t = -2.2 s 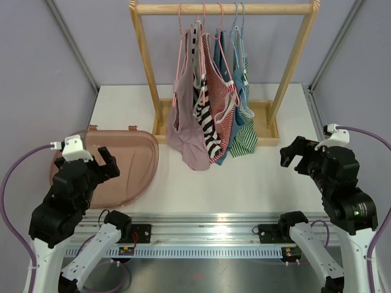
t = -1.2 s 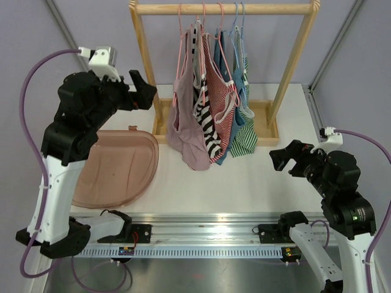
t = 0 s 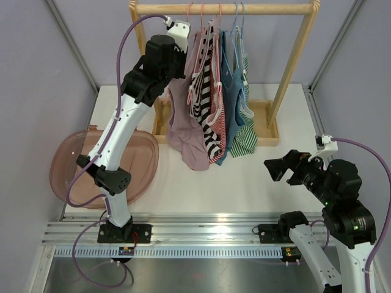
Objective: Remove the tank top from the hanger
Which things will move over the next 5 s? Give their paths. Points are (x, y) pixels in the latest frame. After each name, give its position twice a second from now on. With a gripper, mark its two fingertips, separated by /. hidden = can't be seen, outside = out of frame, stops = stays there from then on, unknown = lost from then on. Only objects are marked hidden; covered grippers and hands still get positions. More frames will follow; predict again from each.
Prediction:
mauve tank top: (187, 111) (180, 107) (160, 122) (155, 166) (178, 190) (181, 192) (181, 192) (181, 191) (183, 188) (191, 184) (197, 182)
pink wire hanger: (184, 54) (169, 53) (143, 79) (145, 132) (176, 158) (184, 158) (185, 157) (184, 158) (184, 160) (191, 157) (211, 120)
robot's left gripper: (181, 62)/(181, 62) (165, 55)/(165, 55) (140, 83)/(140, 83) (139, 153)/(139, 153) (172, 165)/(172, 165) (184, 164)/(184, 164) (183, 163)/(183, 163) (184, 164)/(184, 164) (181, 165)/(182, 165) (183, 168)/(183, 168) (198, 138)/(198, 138)
robot's right gripper: (266, 161)/(286, 161) (265, 161)/(285, 162) (264, 161)/(282, 160) (257, 160)/(269, 154) (245, 143)/(256, 145) (215, 155)/(230, 155) (221, 150)/(228, 150) (216, 148)/(224, 148) (231, 148)/(232, 148) (254, 146)/(255, 146) (244, 138)/(244, 138)

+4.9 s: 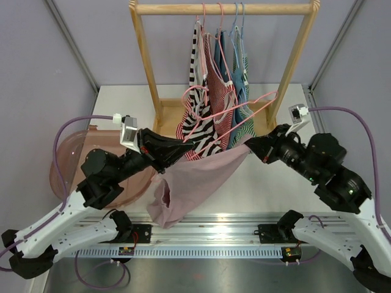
mauve tank top: (192, 181) (232, 186) (231, 194) (230, 195) (230, 195) (230, 195) (229, 195) (221, 193) (201, 183) (154, 157) (129, 144)
pink wire hanger: (213, 124) (202, 92) (163, 107) (159, 85) (163, 54) (171, 53) (175, 51) (172, 56) (174, 52) stops
robot's left gripper: (194, 143)/(194, 143) (185, 114)/(185, 115) (150, 119)/(150, 119) (155, 89)/(155, 89) (163, 56)/(163, 56) (160, 64)/(179, 61) (130, 88)/(155, 84) (116, 136)/(140, 136) (102, 153)/(125, 150) (79, 166)/(100, 155) (72, 171)/(92, 158)
robot's right gripper: (246, 140)/(246, 140) (239, 153)/(239, 153) (230, 179)/(248, 177) (241, 171)/(260, 171) (245, 174)/(262, 173) (231, 183)/(249, 184) (223, 194)/(243, 193) (229, 193)/(229, 193) (198, 169)/(198, 169) (146, 142)/(146, 142) (119, 125)/(120, 124)

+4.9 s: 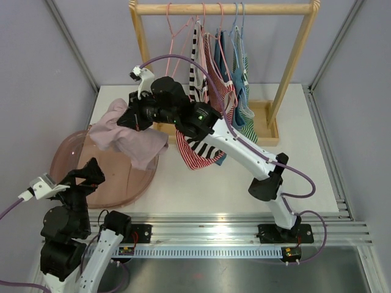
mauve tank top: (127, 136) (131, 164) (127, 169) stops
black-and-white striped tank top: (202, 105) (202, 105) (202, 105) (202, 105) (202, 105) (201, 103) (202, 100) (208, 103) (232, 131) (244, 154) (247, 170)
pink wire hanger: (202, 54) (202, 54) (202, 54) (202, 54) (202, 54) (203, 53) (209, 53) (224, 61) (256, 97) (264, 124) (264, 141)
robot's left gripper: (73, 171)/(92, 158) (71, 173)/(90, 159) (74, 172)/(92, 158) (97, 158)/(119, 149) (104, 156)/(126, 150) (107, 155)/(130, 150) (111, 155)/(133, 150) (116, 153)/(139, 150) (125, 113)/(147, 118) (166, 87)/(191, 104) (196, 105)/(219, 122)
robot's right gripper: (121, 122)/(121, 122) (112, 137)/(129, 127) (145, 131)/(166, 119) (196, 91)/(216, 86) (204, 65)/(216, 63) (205, 63)/(207, 63) (205, 61)/(205, 61) (221, 67)/(221, 67) (256, 113)/(256, 113) (270, 143)/(270, 143) (267, 156)/(267, 156)

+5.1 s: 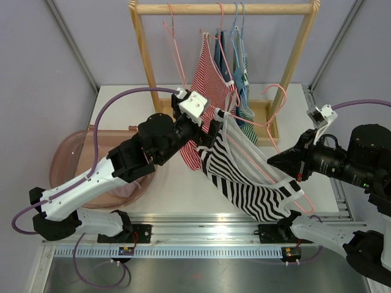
black-and-white striped tank top: (248, 172) (243, 172) (238, 172) (234, 180) (228, 195) (216, 197) stops
pink wire hanger: (266, 143) (261, 150) (258, 160) (255, 149) (242, 112) (240, 80) (221, 72) (201, 51) (197, 49) stops
robot's left gripper: (199, 105)/(222, 122) (216, 116)/(221, 120) (197, 114)/(197, 114) (190, 127)/(190, 127) (200, 169)/(200, 169) (171, 165)/(184, 168) (154, 162)/(176, 168) (145, 167)/(167, 175) (148, 168)/(169, 176) (148, 168)/(169, 177) (155, 167)/(176, 176)
robot's right gripper: (268, 158)/(268, 158) (266, 159)/(266, 159) (266, 173)/(266, 173) (272, 180)/(272, 180) (237, 138)/(237, 138) (241, 102)/(241, 102) (222, 86)/(222, 86) (203, 59)/(203, 59) (198, 55)/(198, 55) (198, 58)/(198, 58) (191, 63)/(212, 58)

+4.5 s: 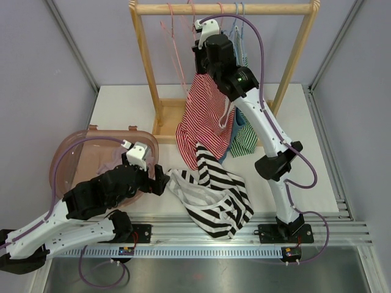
black-and-white striped tank top: (214, 197) (214, 197) (214, 197) (214, 197) (214, 196) (200, 183) (135, 140) (97, 176) stops
robot's left gripper: (148, 168)/(169, 177) (155, 167)/(176, 176) (191, 181)/(210, 195) (206, 194)/(223, 208) (215, 202)/(215, 202) (193, 171)/(194, 171) (121, 131)/(122, 131) (77, 155)/(99, 142) (120, 144)/(141, 141) (140, 157)/(159, 159) (142, 158)/(161, 161)
robot's right gripper: (198, 58)/(198, 58) (191, 63)/(212, 58) (242, 88)/(267, 80) (257, 137)/(277, 127) (258, 148)/(276, 136) (259, 148)/(277, 137) (255, 143)/(275, 134) (252, 136)/(273, 130) (244, 117)/(268, 115) (230, 75)/(248, 72) (214, 62)/(228, 59)

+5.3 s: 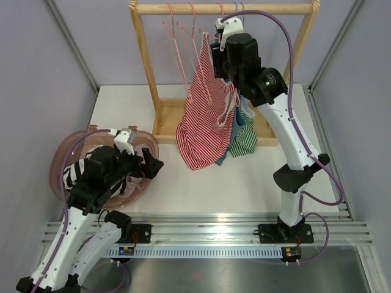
red-and-white striped tank top: (206, 113) (206, 112) (204, 112) (209, 108) (221, 140) (239, 172) (240, 178) (236, 177) (230, 174) (233, 187) (233, 200)
pink wire hanger: (222, 56) (221, 56) (218, 57) (229, 55) (242, 108) (259, 152) (259, 157) (257, 155) (257, 162) (255, 141) (263, 109)
robot's left gripper: (144, 159)/(163, 162) (146, 159)/(164, 164) (146, 160)/(165, 164) (146, 159)/(165, 164) (143, 136)/(162, 144) (182, 119)/(203, 133) (207, 126)/(232, 140) (214, 132)/(215, 133) (185, 129)/(185, 129) (201, 151)/(201, 151) (203, 177)/(203, 177)
robot's right gripper: (217, 64)/(228, 60) (222, 63)/(224, 63) (219, 64)/(219, 64) (231, 59)/(231, 59) (250, 121)/(250, 121) (272, 165)/(272, 165) (268, 168)/(268, 168) (265, 166)/(265, 166) (265, 174)/(265, 174) (261, 167)/(261, 167) (268, 133)/(268, 133)

